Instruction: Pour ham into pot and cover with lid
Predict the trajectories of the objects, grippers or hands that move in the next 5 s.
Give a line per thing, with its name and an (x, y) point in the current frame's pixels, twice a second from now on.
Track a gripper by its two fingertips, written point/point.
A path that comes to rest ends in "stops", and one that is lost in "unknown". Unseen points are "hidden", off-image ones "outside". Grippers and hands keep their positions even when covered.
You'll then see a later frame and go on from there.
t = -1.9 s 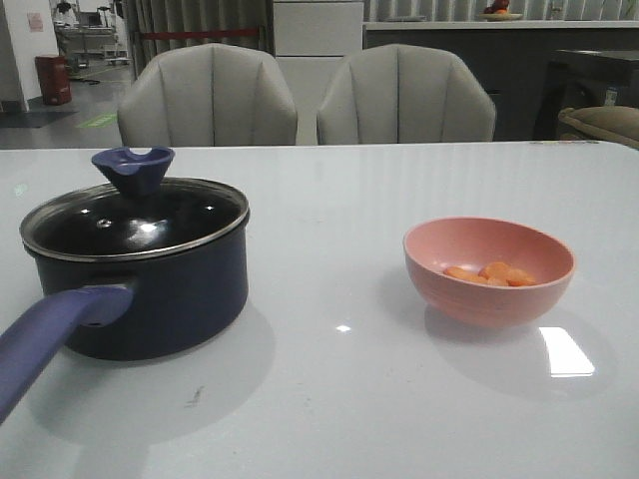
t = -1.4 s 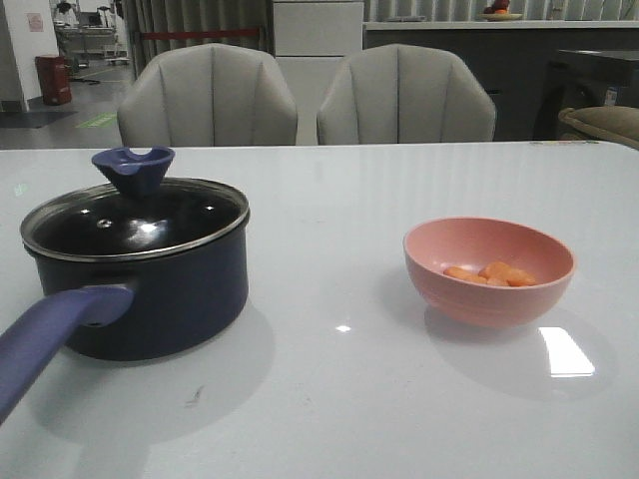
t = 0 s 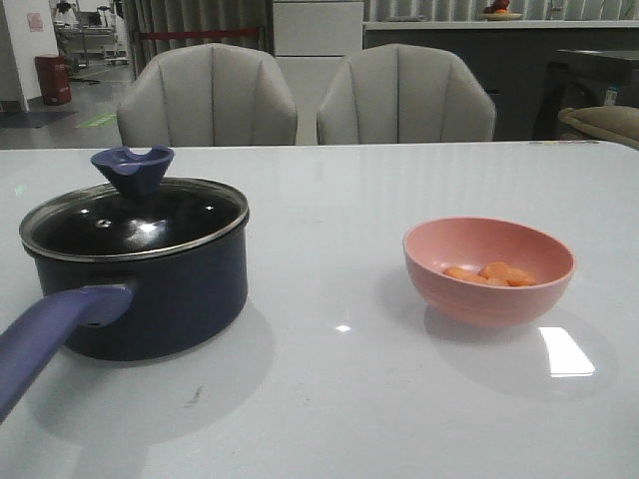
glass lid with blue knob: (135, 212) (135, 212) (135, 212) (135, 212) (135, 212) (135, 212) (135, 212) (135, 212) (135, 212) (135, 209) (126, 167)
robot's left gripper: outside outside outside outside outside (138, 160)/(207, 158) (181, 207)/(248, 211) (168, 214)/(237, 212) (176, 246)/(243, 245) (183, 248)/(241, 246) (183, 194)/(240, 191)

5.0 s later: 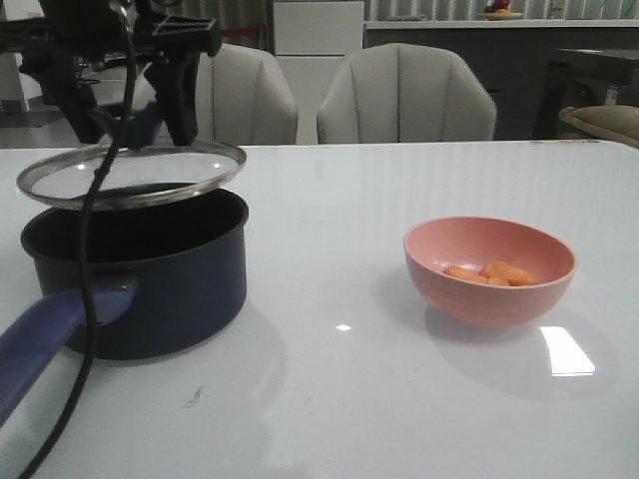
glass lid with blue knob: (131, 168) (58, 163) (8, 198) (4, 261) (8, 281) (11, 284) stops
robot's left gripper: (184, 201)/(241, 199) (58, 157)/(119, 159) outside outside outside/(7, 339) outside/(52, 286) outside/(32, 164) outside outside stops

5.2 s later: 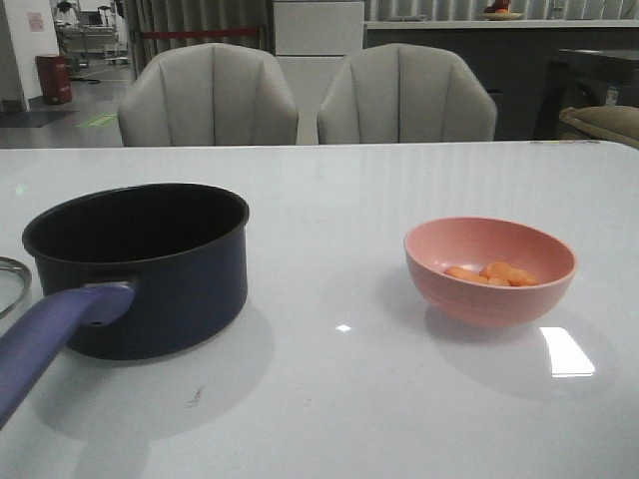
pink bowl: (489, 270) (489, 270) (489, 270) (488, 267) (478, 250) (343, 106) (171, 36) (152, 55) (121, 107) (118, 119) (136, 48)
orange ham slices: (491, 277) (491, 277) (491, 277) (490, 274) (481, 256) (346, 117) (168, 71) (168, 110) (150, 182) hidden hidden
robot's right gripper: outside outside (569, 163)/(635, 170) (543, 225)/(575, 228) (538, 206)/(558, 208) (393, 46)/(412, 49) outside outside outside outside outside

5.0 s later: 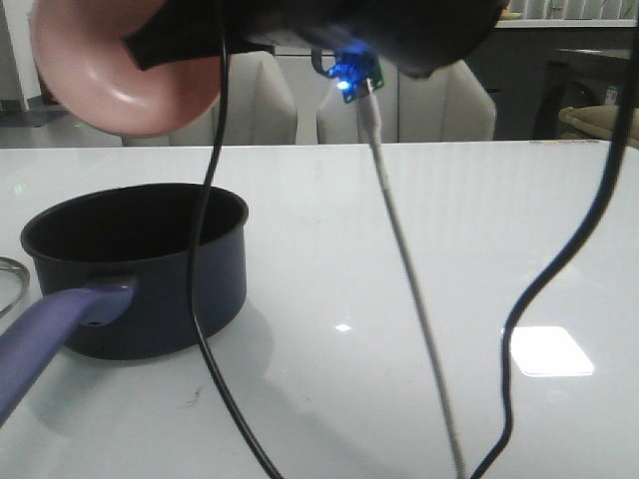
pink bowl: (130, 48) (211, 45) (298, 107) (390, 209) (442, 273) stops
robot's right gripper: outside outside outside (494, 168)/(511, 168) (488, 212)/(521, 213) (501, 106)/(546, 104) outside outside stops

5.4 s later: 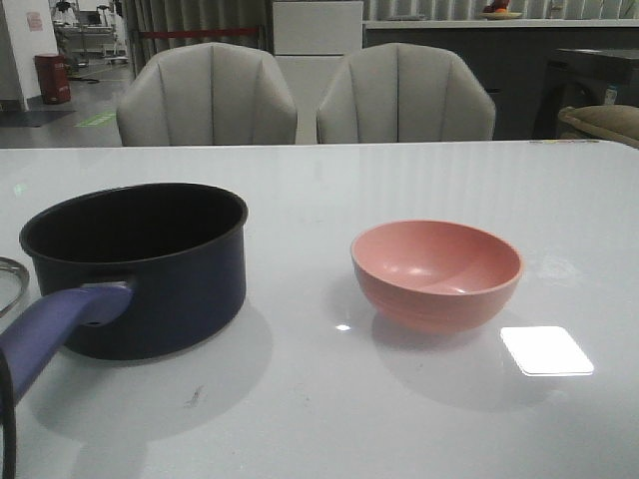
glass lid with blue knob: (12, 285) (12, 285) (12, 285) (12, 285) (11, 281) (9, 262) (16, 186) (70, 159) (98, 171) (110, 179) (118, 188)
robot's left gripper: outside outside outside/(6, 300) outside/(20, 314) outside/(20, 349) outside/(9, 346) outside/(21, 214) (128, 190)/(181, 190) (148, 203)/(202, 204) (166, 219)/(219, 218) (172, 213)/(224, 212)

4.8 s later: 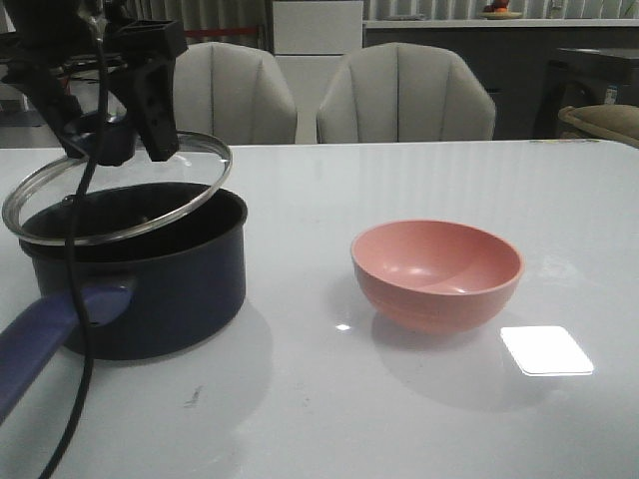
glass lid with blue knob: (116, 183) (121, 194) (127, 206) (130, 210) stops
robot's left gripper: (170, 215)/(223, 213) (176, 228)/(228, 227) (186, 237)/(237, 236) (188, 238)/(246, 235) (190, 187)/(247, 183) (100, 75)/(168, 71) outside outside stops

